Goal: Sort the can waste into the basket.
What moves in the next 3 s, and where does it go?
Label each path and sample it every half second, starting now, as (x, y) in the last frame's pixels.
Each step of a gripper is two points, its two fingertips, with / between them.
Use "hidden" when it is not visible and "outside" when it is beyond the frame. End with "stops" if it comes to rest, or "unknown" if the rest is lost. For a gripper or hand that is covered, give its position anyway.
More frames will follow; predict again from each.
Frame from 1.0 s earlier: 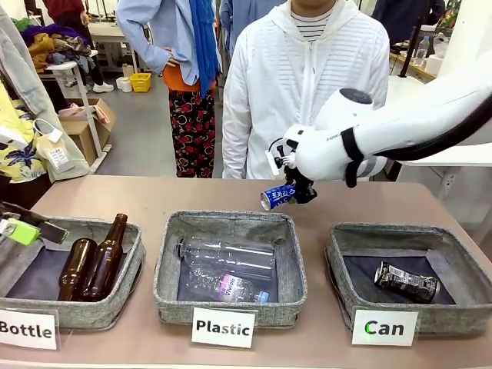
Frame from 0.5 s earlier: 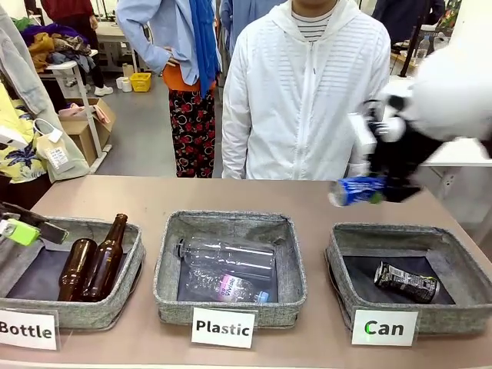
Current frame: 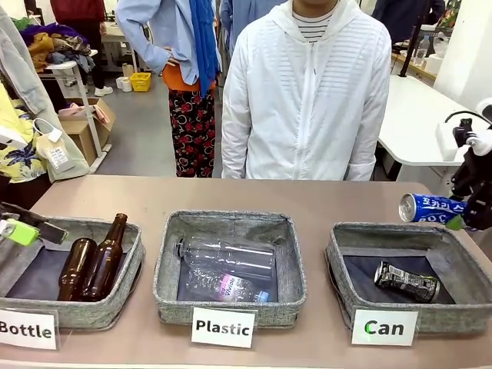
blue drink can: (435, 210) (427, 210) (417, 255) (415, 264) stops
robot's right gripper: (443, 208)/(448, 226) (438, 201)/(445, 230) (439, 198)/(447, 231) (432, 194)/(433, 222) (415, 180)/(419, 178) (403, 173)/(420, 148) (403, 175)/(417, 154)

